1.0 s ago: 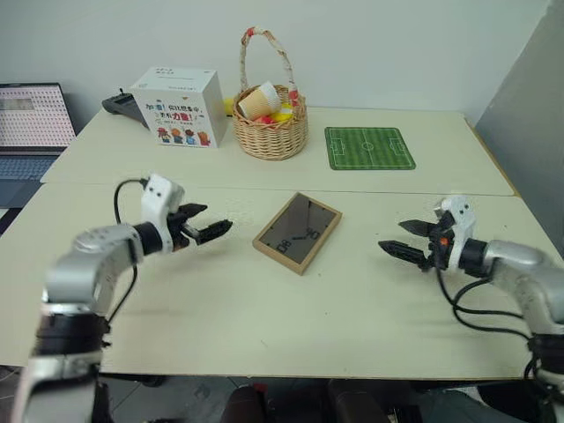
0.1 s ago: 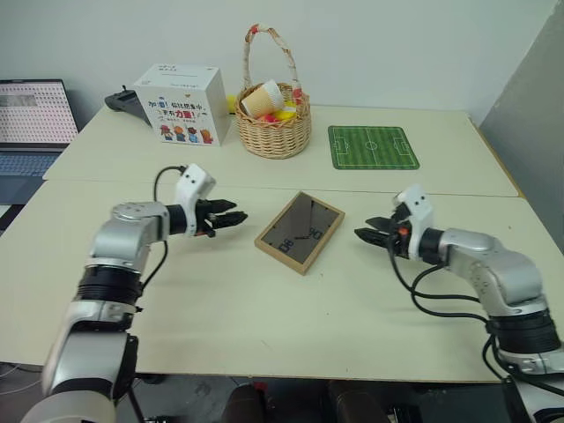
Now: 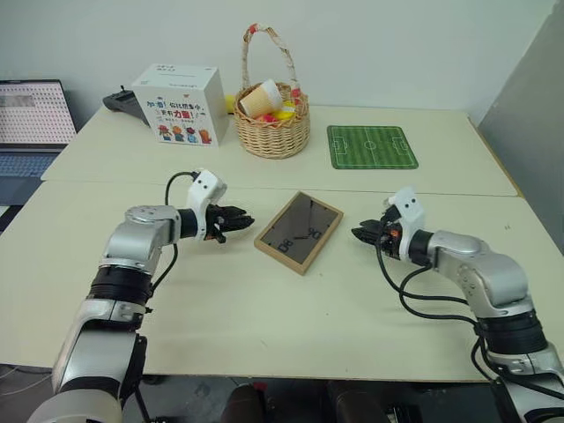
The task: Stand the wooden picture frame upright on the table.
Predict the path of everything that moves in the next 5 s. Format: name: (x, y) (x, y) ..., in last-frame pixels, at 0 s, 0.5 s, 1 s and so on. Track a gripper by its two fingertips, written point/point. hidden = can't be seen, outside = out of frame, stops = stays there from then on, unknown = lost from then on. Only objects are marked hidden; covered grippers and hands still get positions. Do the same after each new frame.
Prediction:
wooden picture frame: (299, 233) (298, 236) (297, 239) (296, 240) (292, 243) (281, 256) (277, 265) (275, 265) (268, 266) (267, 263) (270, 238)
left gripper: (255, 219)/(247, 211) (258, 236)/(253, 230) (262, 252)/(259, 249) (259, 233)/(256, 230) (263, 245)/(260, 242) (249, 265)/(246, 263) (235, 287)/(232, 283) (252, 287)/(248, 289) (274, 287)/(267, 294) (273, 283)/(267, 290) (275, 264)/(269, 271)
right gripper: (351, 230)/(360, 223) (330, 232)/(335, 227) (308, 234)/(311, 231) (339, 216)/(341, 213) (320, 230)/(323, 227) (319, 248)/(322, 246) (322, 256)/(324, 254) (313, 259)/(316, 256) (304, 267)/(307, 264) (325, 256)/(328, 253) (301, 234)/(314, 220)

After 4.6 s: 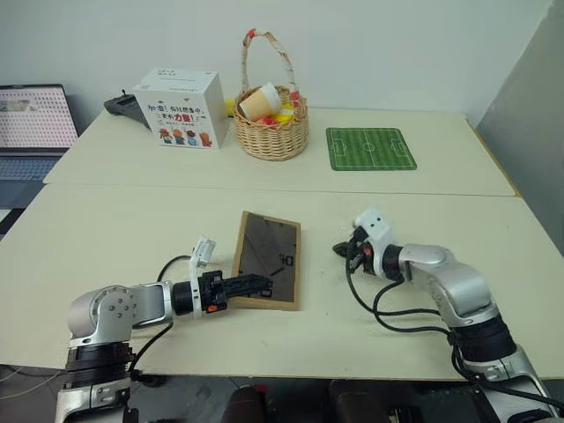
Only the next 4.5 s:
wooden picture frame: (266, 260) (272, 233) (278, 214) (286, 221) (295, 218) (285, 225) (274, 233) (274, 197) (273, 202) (280, 207)
left gripper: (272, 281)/(266, 288) (276, 260)/(270, 267) (280, 245)/(274, 252) (286, 253)/(280, 259) (298, 241)/(290, 249) (270, 229)/(255, 234) (242, 218)/(220, 219) (233, 234)/(205, 230) (241, 253)/(211, 240) (241, 250)/(213, 234)
right gripper: (332, 249)/(335, 246) (294, 230)/(308, 213) (270, 222)/(289, 193) (307, 242)/(306, 209) (328, 211)/(334, 176) (313, 225)/(319, 196) (298, 239)/(303, 216) (290, 219)/(298, 205) (282, 224)/(287, 214) (293, 247)/(305, 229)

